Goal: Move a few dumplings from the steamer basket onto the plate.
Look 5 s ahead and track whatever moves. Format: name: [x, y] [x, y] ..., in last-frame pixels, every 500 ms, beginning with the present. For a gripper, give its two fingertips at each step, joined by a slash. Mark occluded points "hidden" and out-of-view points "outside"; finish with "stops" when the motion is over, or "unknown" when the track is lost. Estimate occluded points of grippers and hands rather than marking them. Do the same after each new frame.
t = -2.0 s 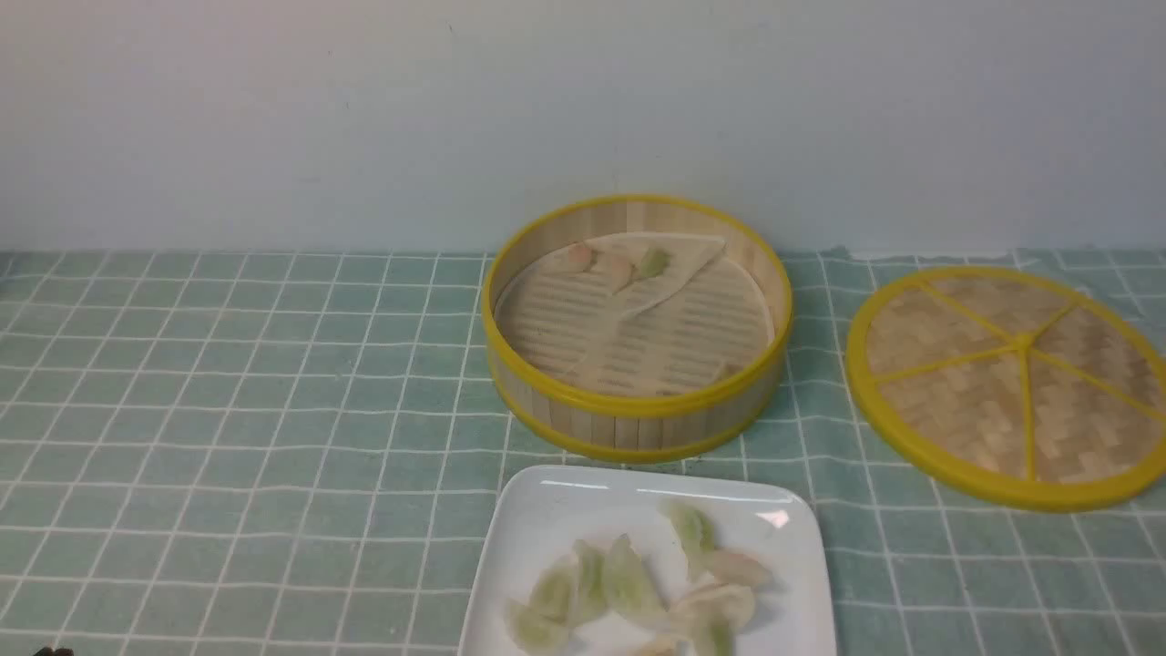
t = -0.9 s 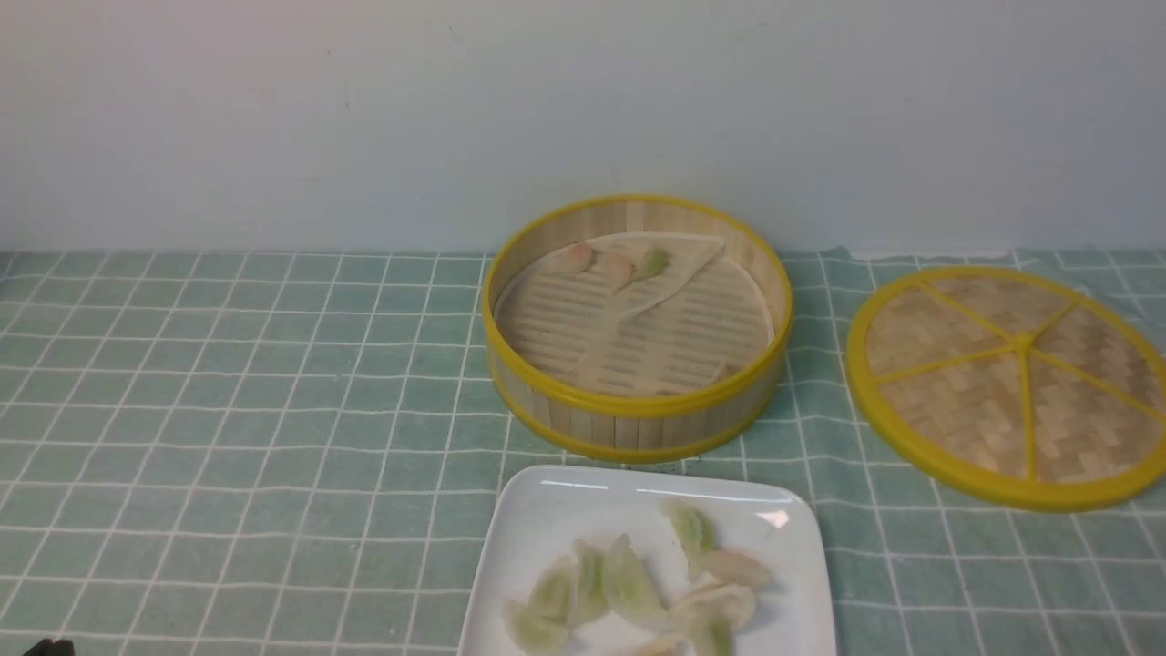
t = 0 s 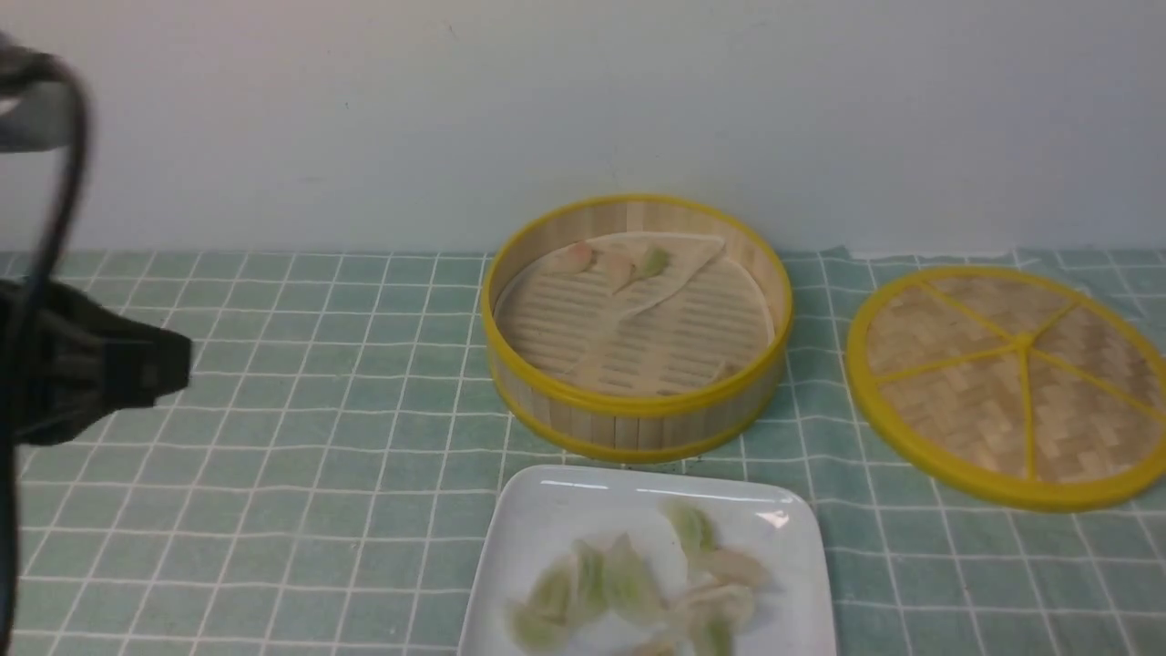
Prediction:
robot's left gripper: [168, 356]/[168, 356] [449, 269]/[449, 269] [564, 237]/[565, 238] [570, 259]/[595, 277] [573, 256]/[596, 272] [581, 216]/[581, 216] [615, 234]/[619, 238] [589, 250]/[627, 272] [592, 247]/[630, 267] [607, 233]/[649, 237] [603, 262]/[641, 277]

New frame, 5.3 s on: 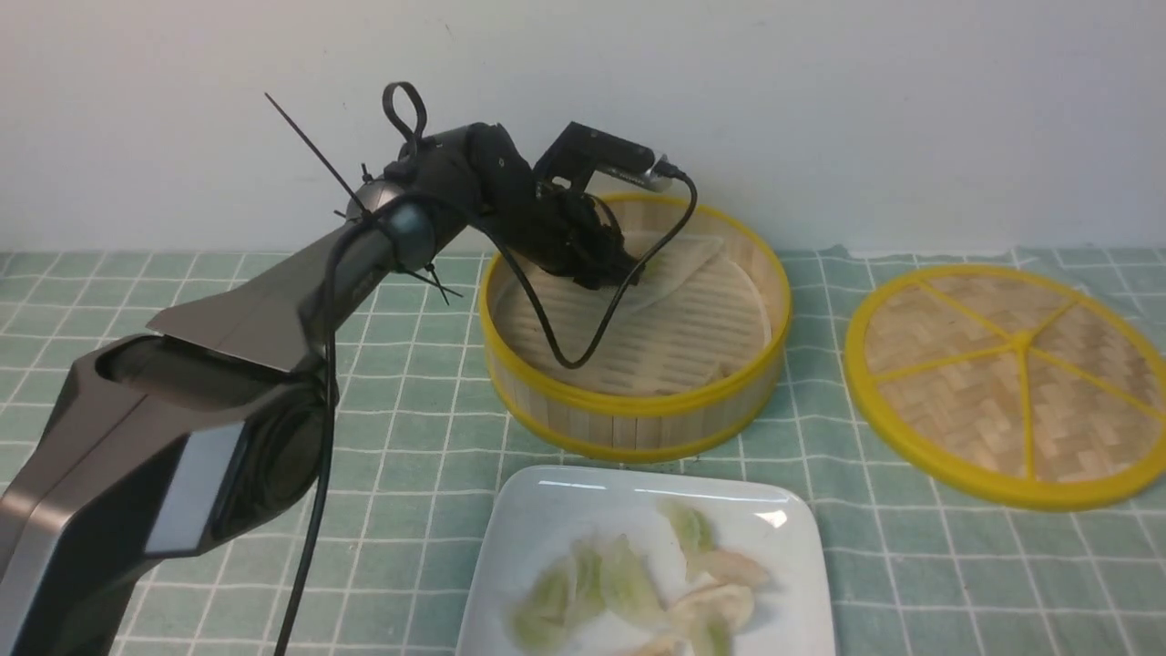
pale pink dumpling: hidden [614, 217] [561, 398] [556, 503] [562, 529] stops
green dumpling: [652, 264] [652, 264] [652, 264] [652, 264] [652, 264] [652, 264] [652, 264] [652, 264] [646, 260] [632, 233] [584, 165]
robot's left gripper: [604, 267]/[623, 276] [591, 211]/[603, 218] [509, 340]/[523, 347] [555, 504]/[568, 513] [567, 402]/[608, 429] [598, 218]/[598, 218] [621, 262]/[635, 273] [621, 256]/[642, 291] [636, 253]/[654, 283] [619, 212]/[619, 212] [566, 120]/[567, 120]

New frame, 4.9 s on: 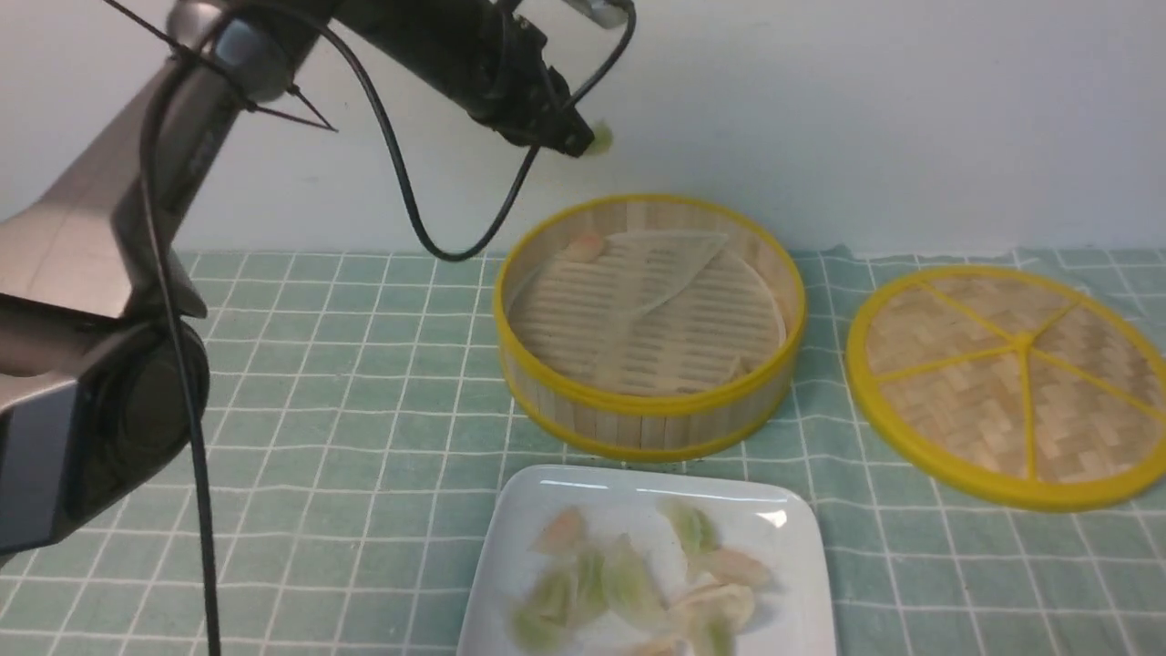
green dumpling: [596, 138] [535, 272] [599, 485] [667, 541] [680, 543] stops
pink dumpling: [585, 248] [585, 248] [585, 248] hidden [585, 248] hidden hidden hidden [586, 215] [585, 322] [613, 483]
light green dumpling: [630, 581] [630, 581] [630, 581] [648, 570] stops
robot's left gripper: [578, 140]/[578, 140] [508, 234]/[508, 234] [590, 516]/[591, 517] [602, 381]/[635, 414] [578, 183]/[579, 184] [583, 240]/[600, 261] [582, 235]/[607, 266] [582, 239]/[592, 251] [574, 220]/[584, 232] [540, 198]/[557, 207] [622, 485]/[638, 495]

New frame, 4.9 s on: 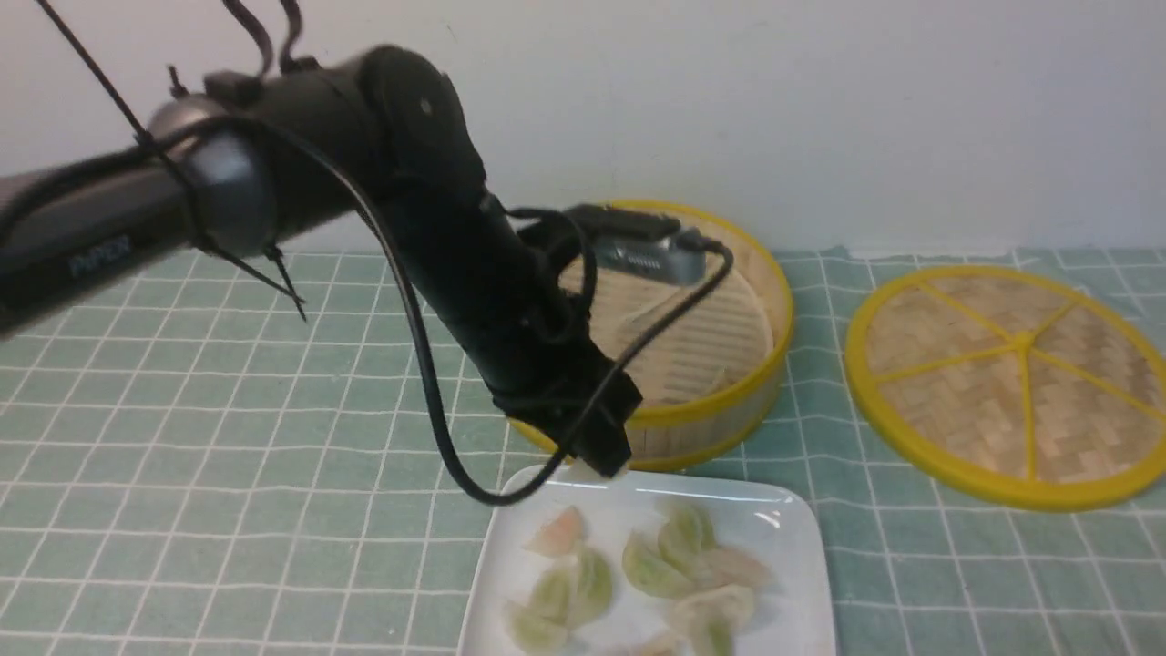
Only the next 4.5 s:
pink dumpling: [603, 466] [621, 507] [597, 504] stops
robot's left gripper: [593, 447]/[609, 456] [622, 490]/[660, 511] [620, 325]/[620, 326] [478, 304]/[478, 304] [306, 223]/[306, 223] [71, 582]/[71, 582] outside stops

